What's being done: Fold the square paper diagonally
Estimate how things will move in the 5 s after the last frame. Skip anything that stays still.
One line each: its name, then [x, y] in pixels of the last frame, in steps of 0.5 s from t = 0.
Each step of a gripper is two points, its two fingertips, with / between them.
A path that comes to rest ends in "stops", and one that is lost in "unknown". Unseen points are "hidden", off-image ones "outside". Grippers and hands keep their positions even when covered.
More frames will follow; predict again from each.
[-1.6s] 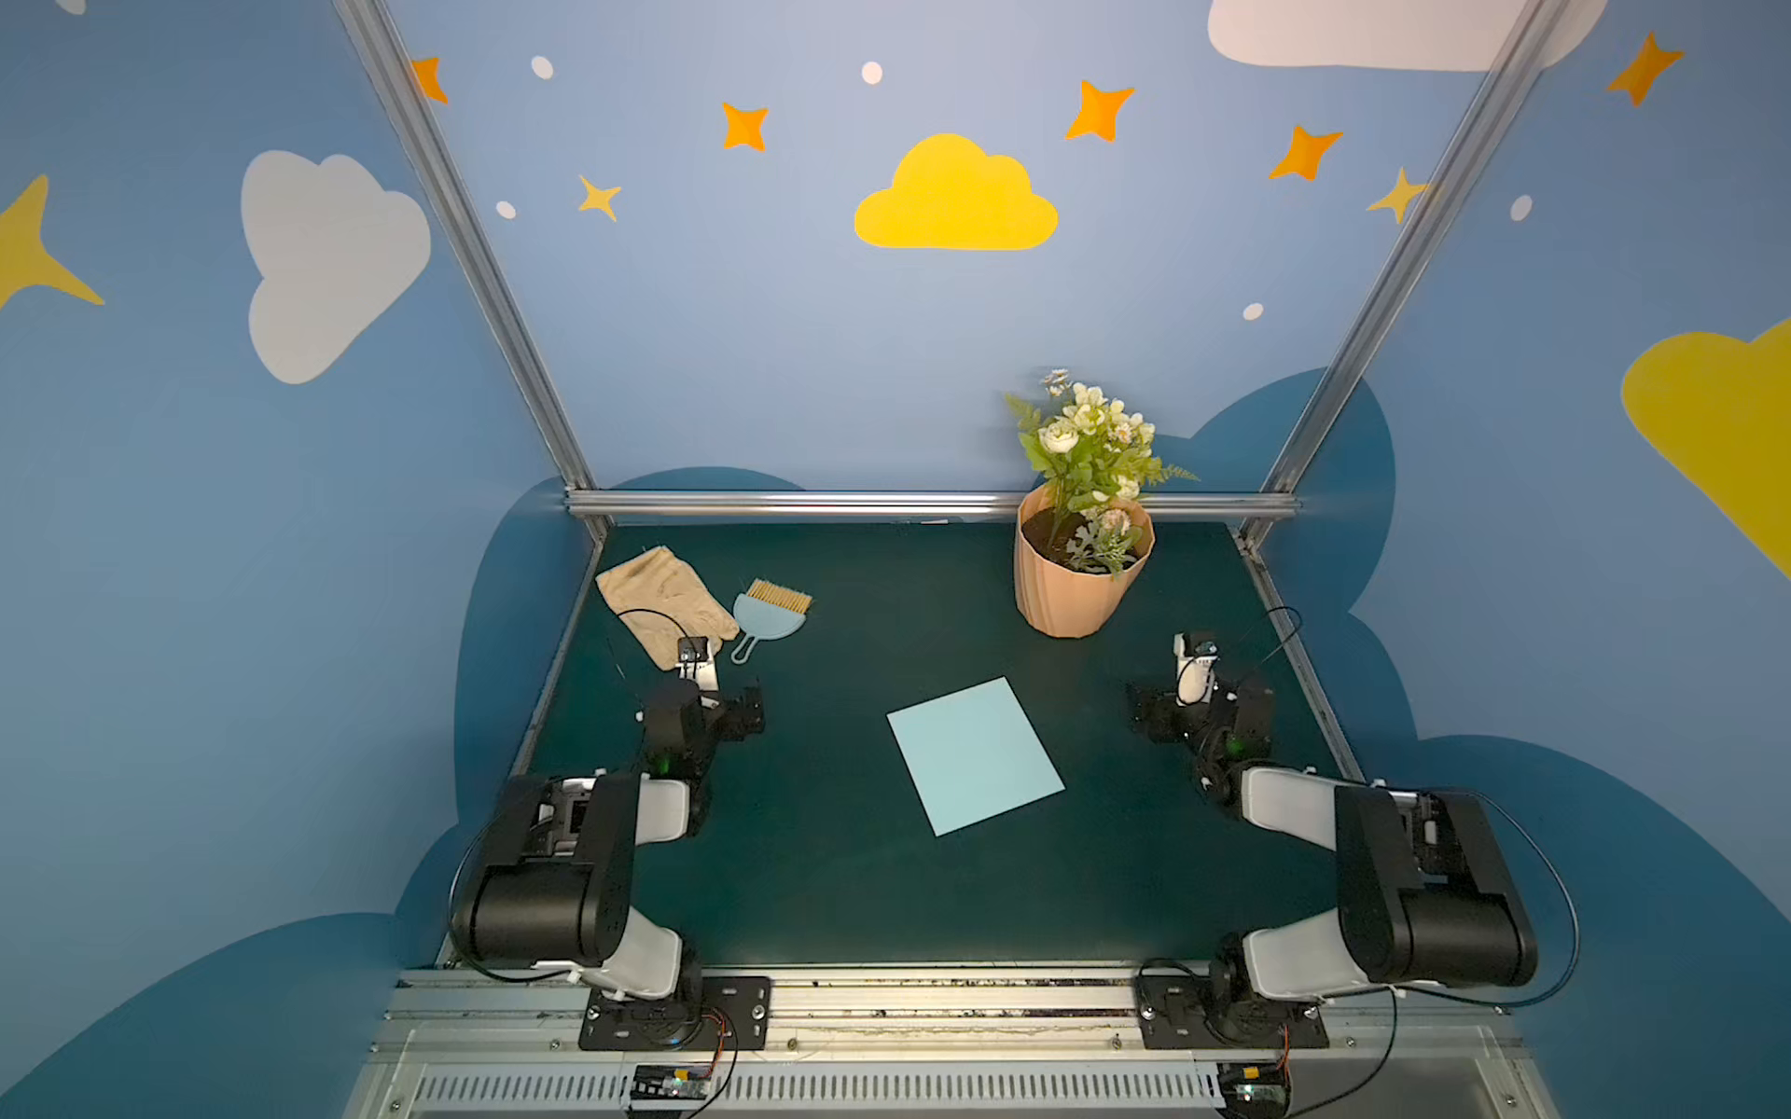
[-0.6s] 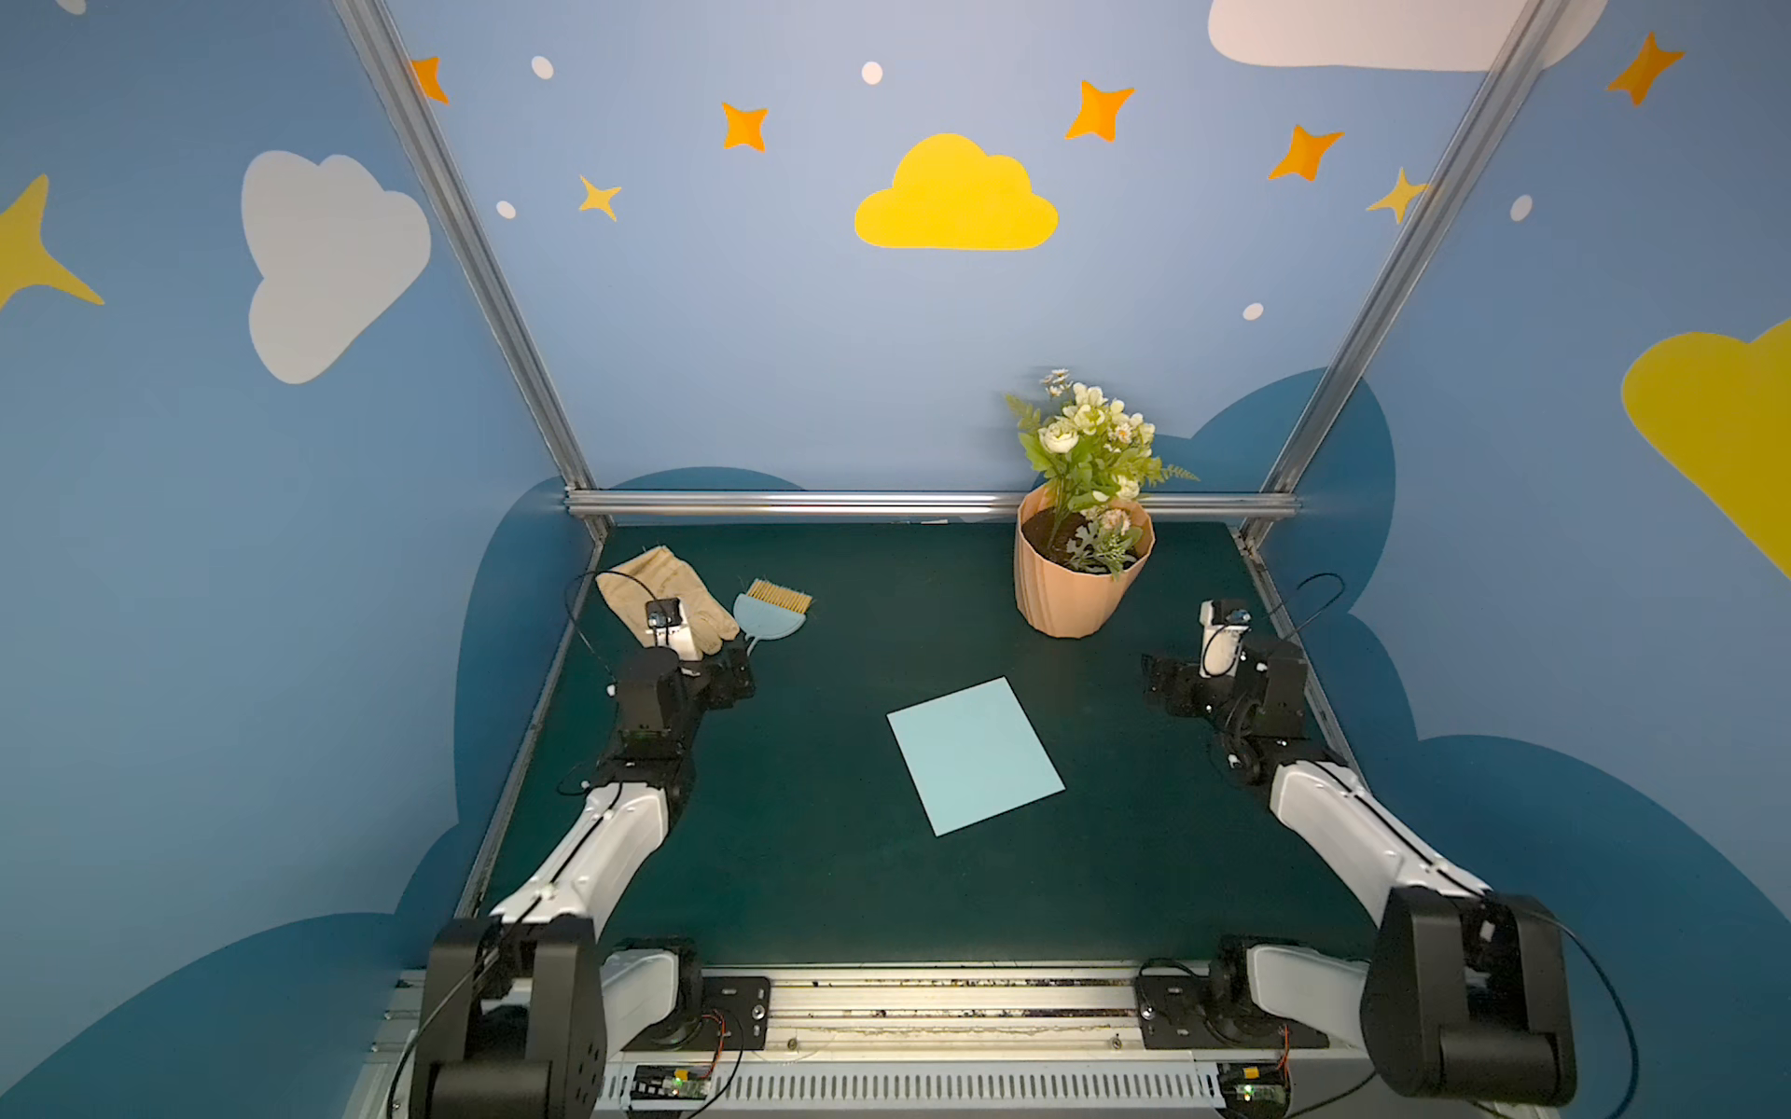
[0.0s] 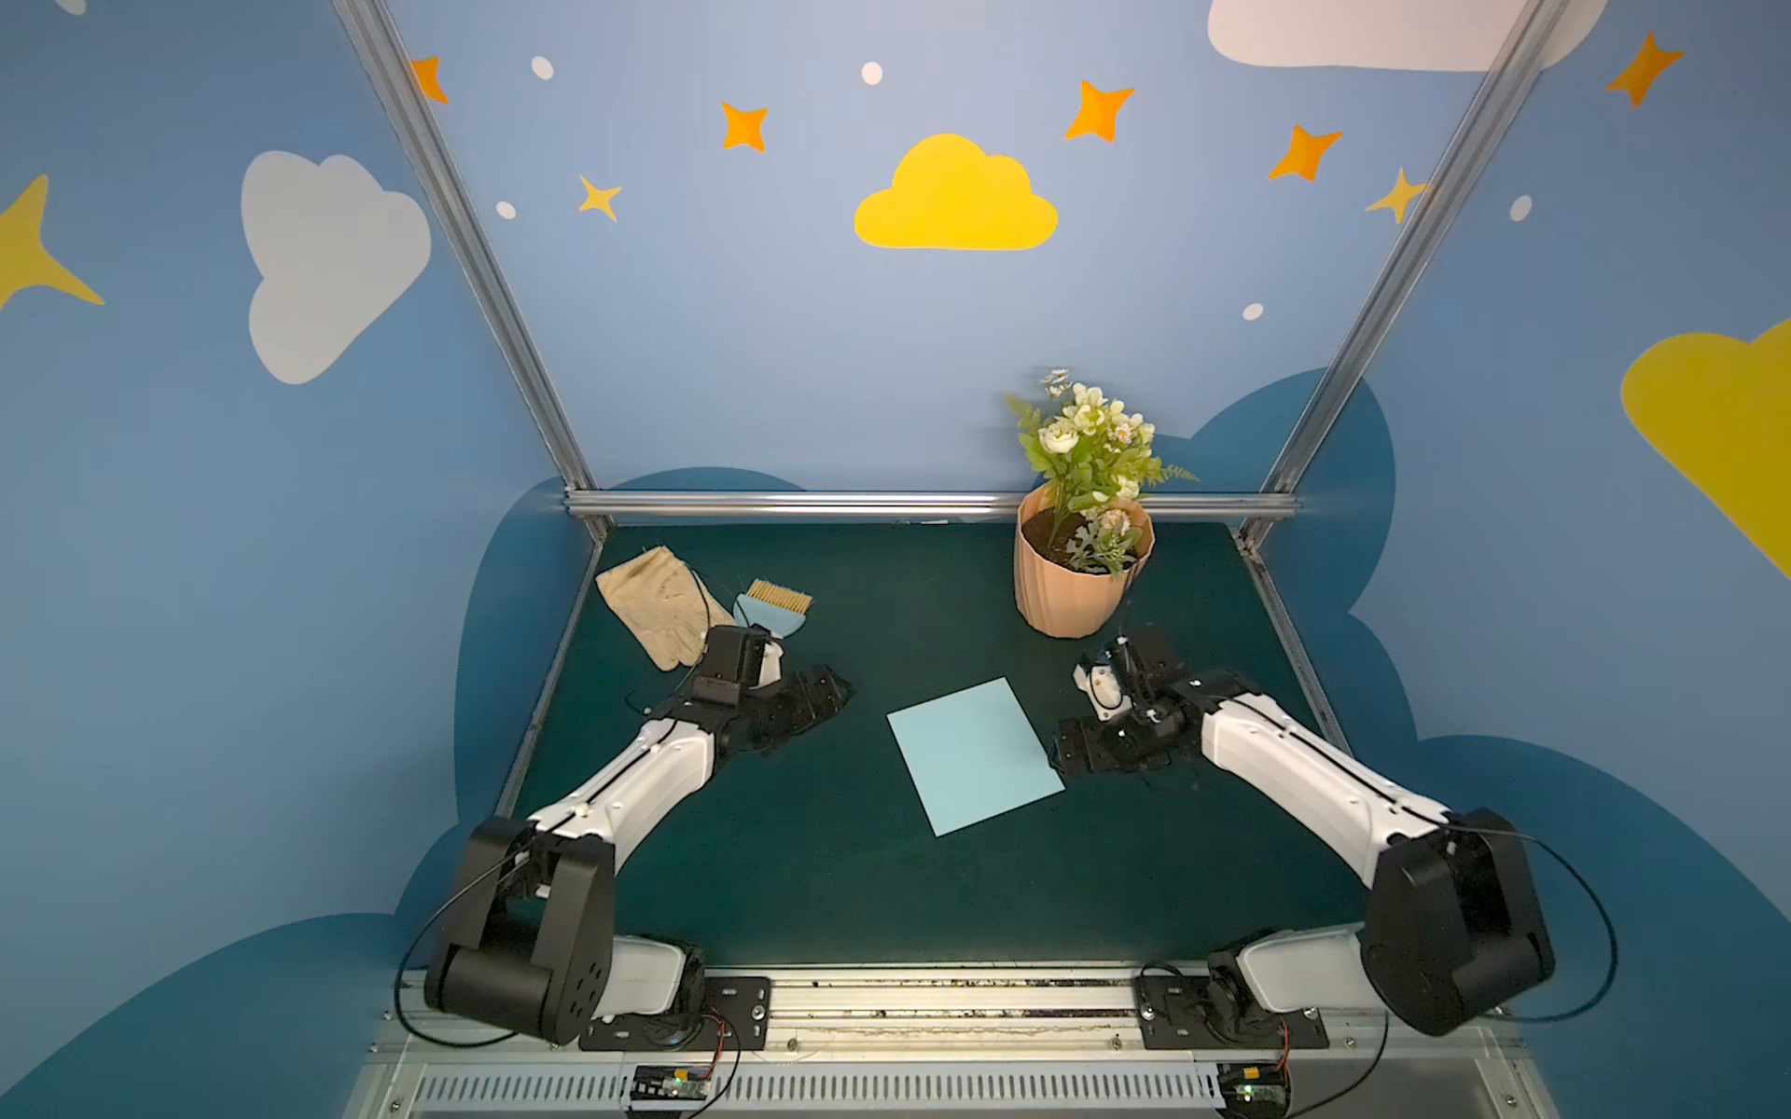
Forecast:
left gripper: [845, 702]/[837, 680] [871, 700]/[870, 681] [897, 698]/[904, 682] [923, 697]/[937, 683] [926, 709]/[946, 696] stops
right gripper: [1058, 772]/[1058, 739] [1052, 779]/[1046, 743] [1047, 785]/[1034, 748] [1041, 792]/[1021, 753] [1041, 791]/[1021, 752] [1038, 786]/[1026, 749] [1035, 773]/[1047, 750] stops

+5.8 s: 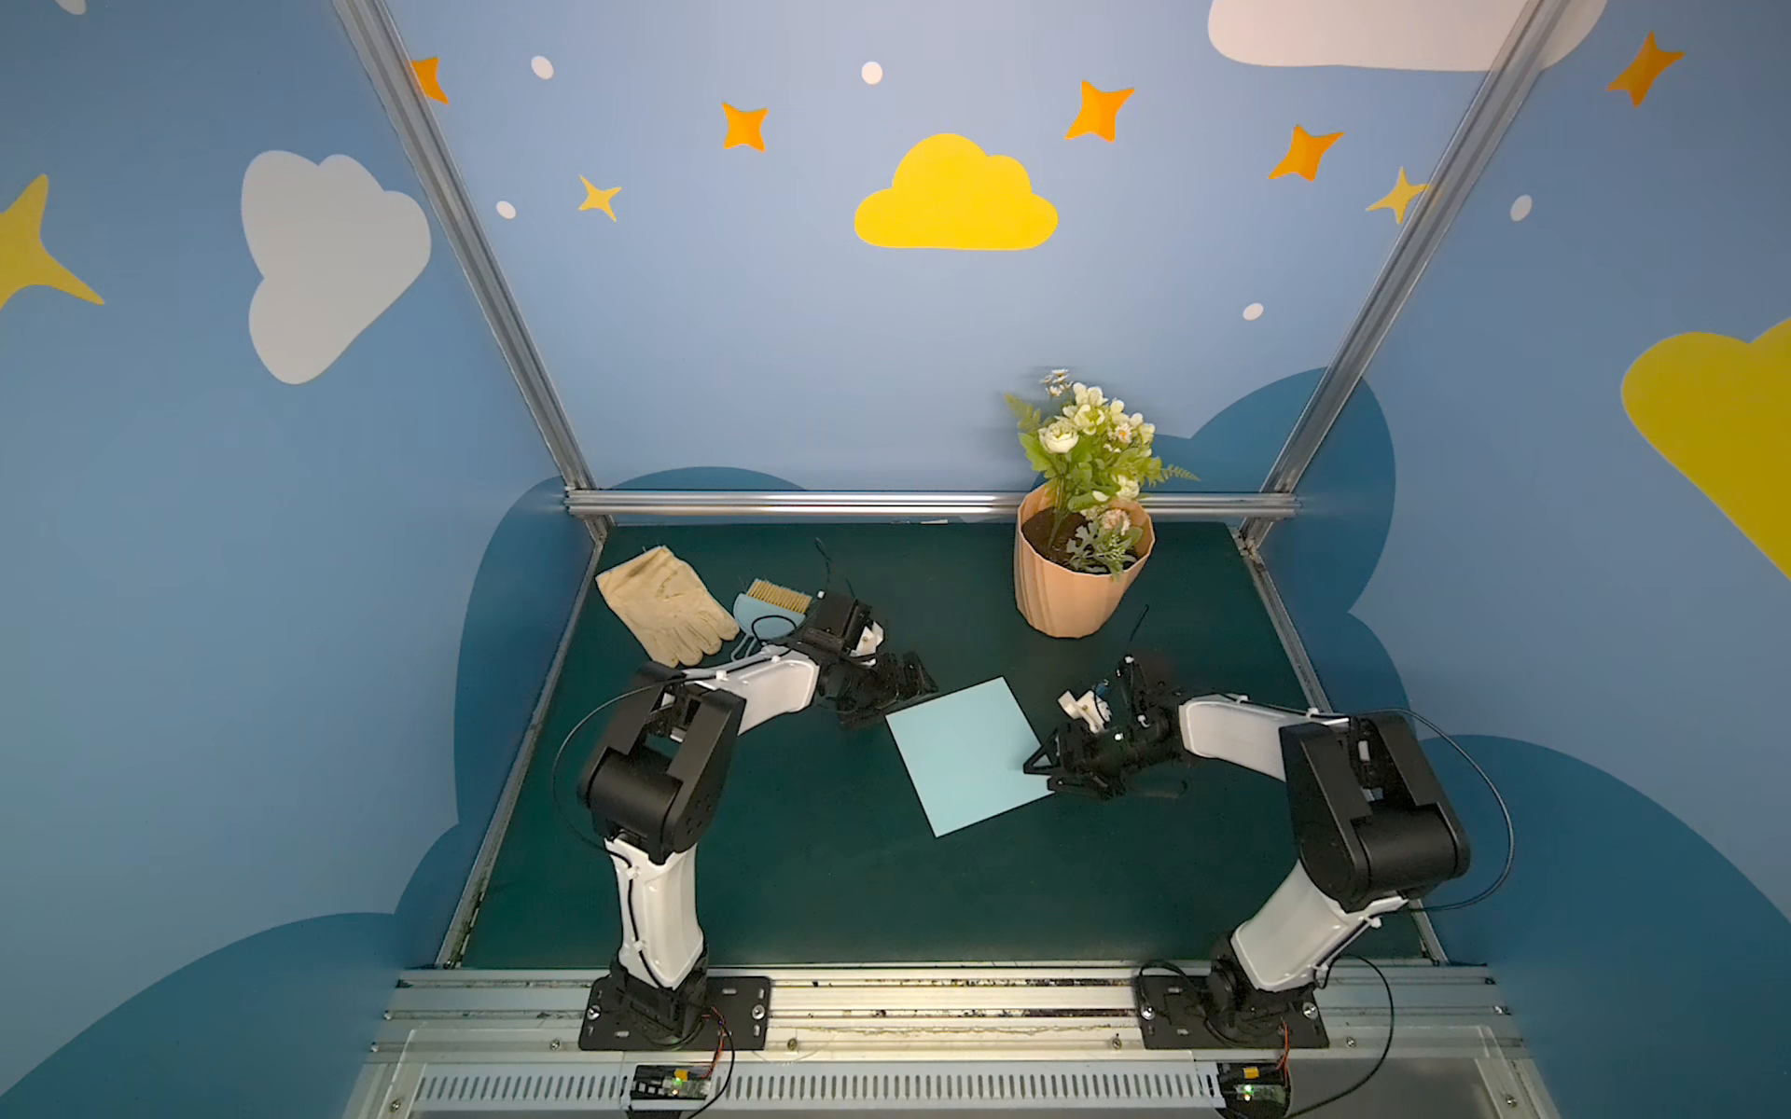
left gripper: [918, 699]/[937, 688] [932, 713]/[953, 704] [932, 724]/[954, 714] [928, 740]/[948, 732] [950, 742]/[969, 737] [969, 736]/[982, 730] stops
right gripper: [1024, 769]/[1044, 772] [1024, 768]/[1044, 772] [1032, 753]/[1052, 755] [1037, 739]/[1057, 737] [1006, 750]/[1029, 753] [1006, 752]/[1028, 756] [1026, 765]/[1049, 771] [1039, 771]/[1062, 781] [1033, 763]/[1057, 774] [1015, 741]/[1035, 749] [1005, 716]/[1016, 722]

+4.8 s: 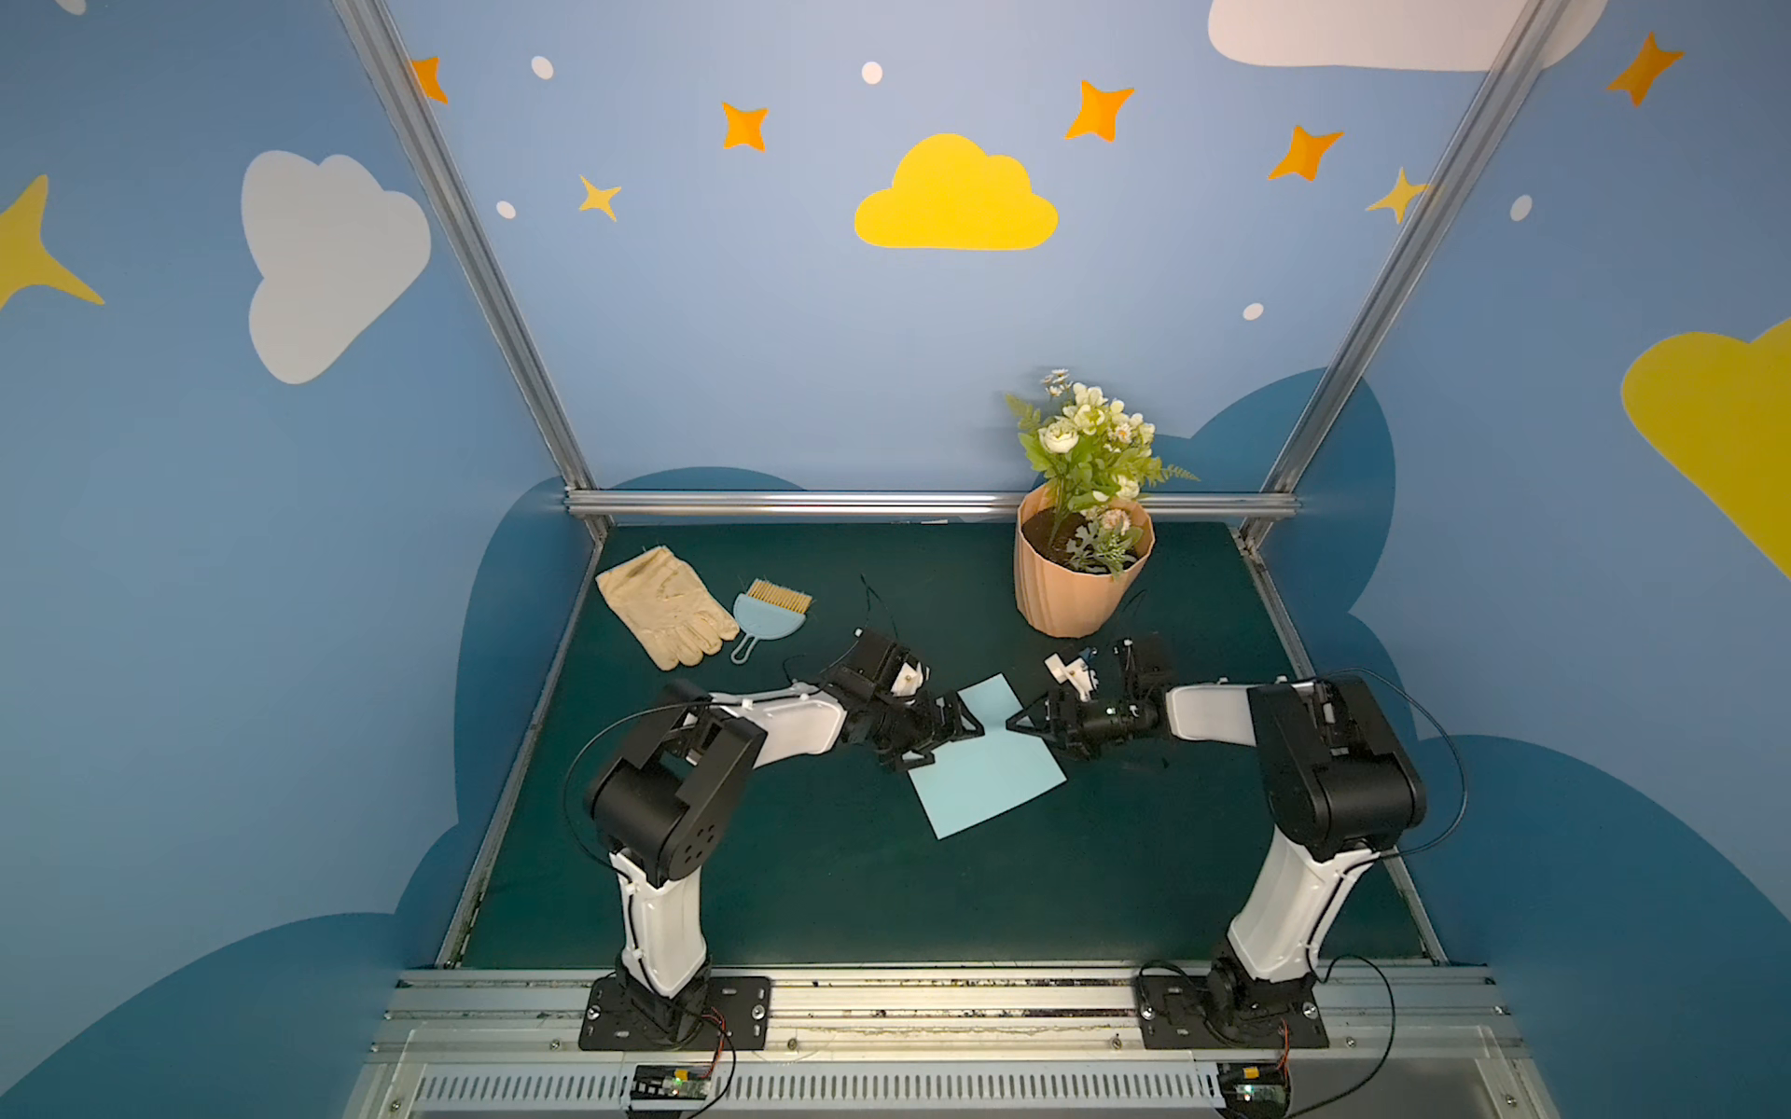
light blue square paper: [977, 758] [975, 755] [997, 740] [1020, 737] [1028, 756] [1023, 769] [1021, 776] [1021, 783] [981, 761] [946, 679] [936, 620]
left gripper: [971, 736]/[985, 730] [958, 737]/[975, 728] [895, 740]/[921, 712] [883, 777]/[913, 719] [940, 803]/[969, 730] [959, 774]/[992, 728] [965, 754]/[985, 730] [974, 739]/[979, 733] [963, 717]/[968, 711] [975, 647]/[981, 639] [950, 549]/[954, 540]
right gripper: [1005, 725]/[1019, 727] [1013, 738]/[1023, 742] [1037, 734]/[1044, 739] [1056, 728]/[1062, 734] [1062, 746]/[1068, 752] [1063, 764]/[1069, 770] [1066, 774]/[1070, 780] [1069, 783]/[1072, 789] [1061, 762]/[1072, 786] [1047, 721]/[1063, 743] [1046, 660]/[1035, 707]

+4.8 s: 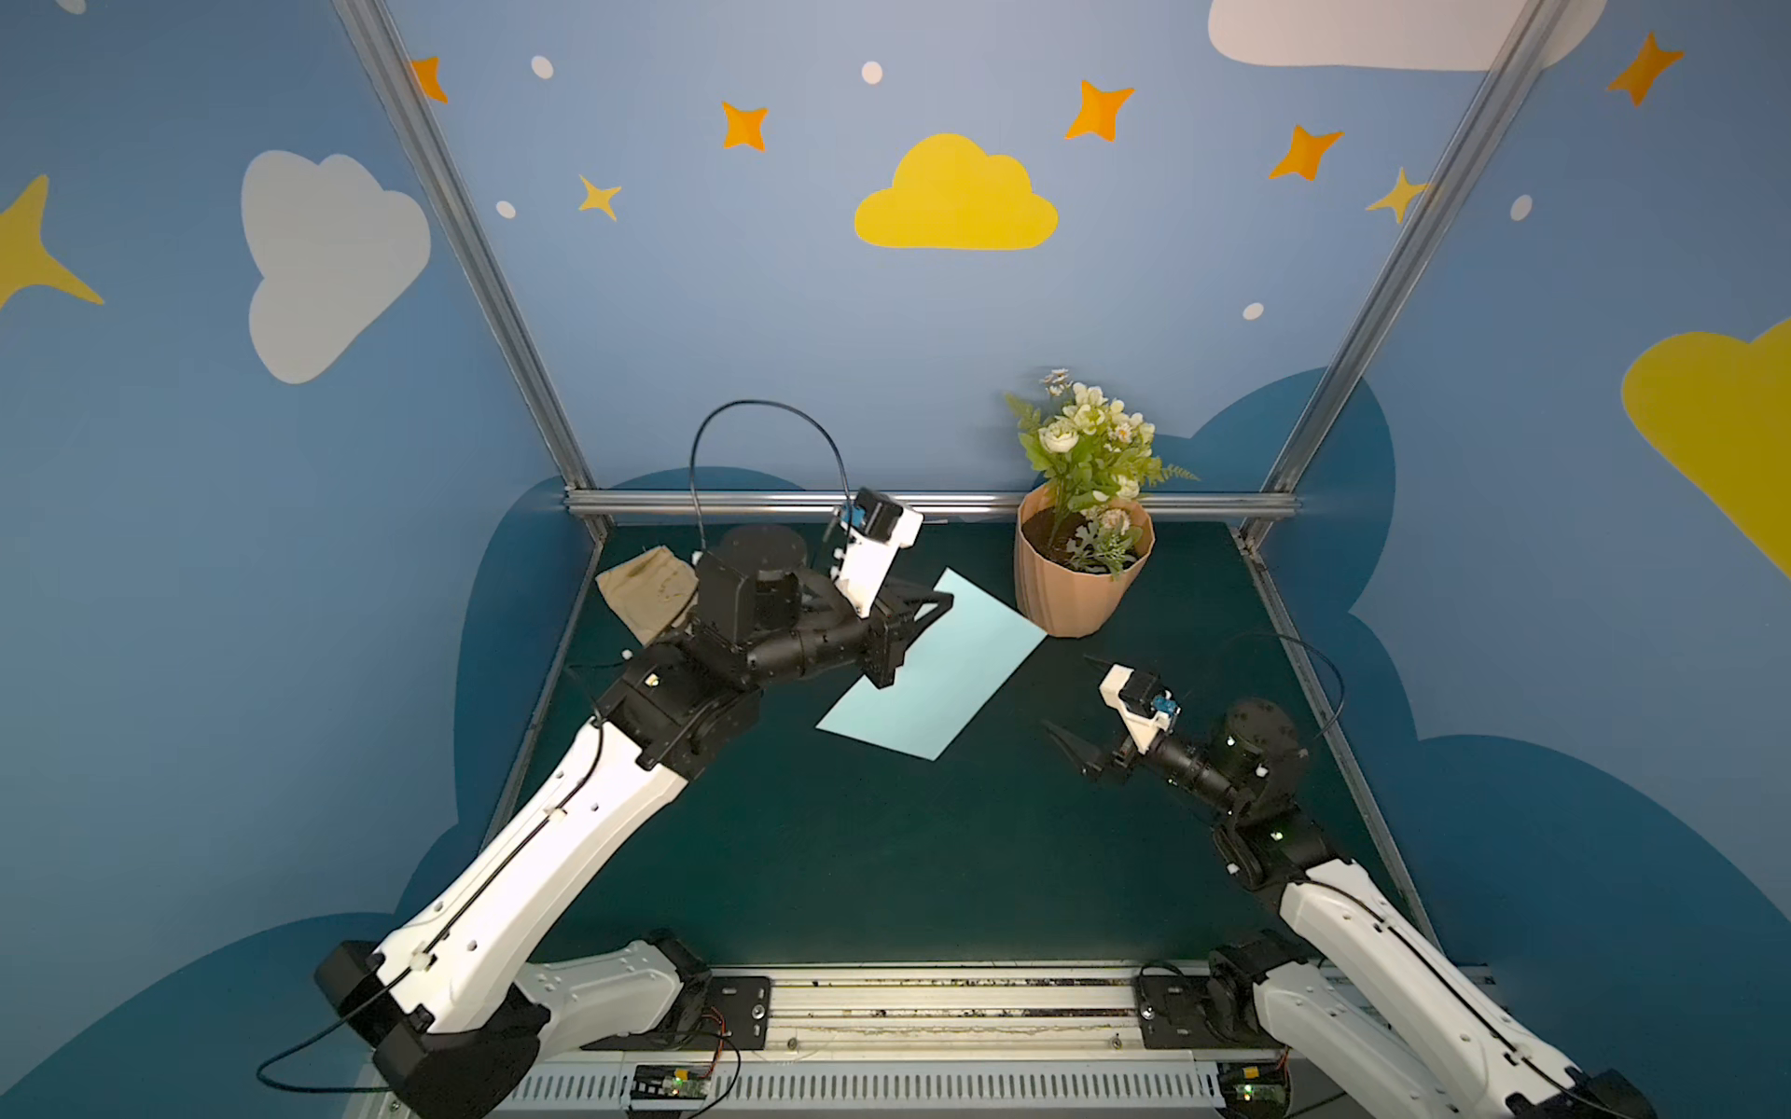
light blue square paper: [932, 669] [940, 564] [953, 570] [962, 576] [947, 594] [931, 638] [923, 687] [935, 719] [943, 725] [946, 747] [951, 747]
left gripper: [949, 604]/[954, 596] [951, 486]/[954, 475] [962, 481]/[962, 470] [957, 473]/[957, 462] [949, 488]/[949, 477] [954, 557]/[954, 548] [955, 636]/[958, 628] [957, 680]/[960, 674] [960, 694]/[963, 688] [946, 711]/[949, 705] [949, 716]/[951, 710]
right gripper: [1041, 719]/[1061, 747] [1052, 593]/[1006, 660] [1036, 582]/[999, 647] [1041, 608]/[1004, 659] [1006, 655]/[995, 678] [979, 674]/[981, 683] [966, 699]/[971, 707] [966, 727]/[971, 733] [963, 730]/[968, 736] [974, 744]/[979, 750] [976, 742]/[982, 747]

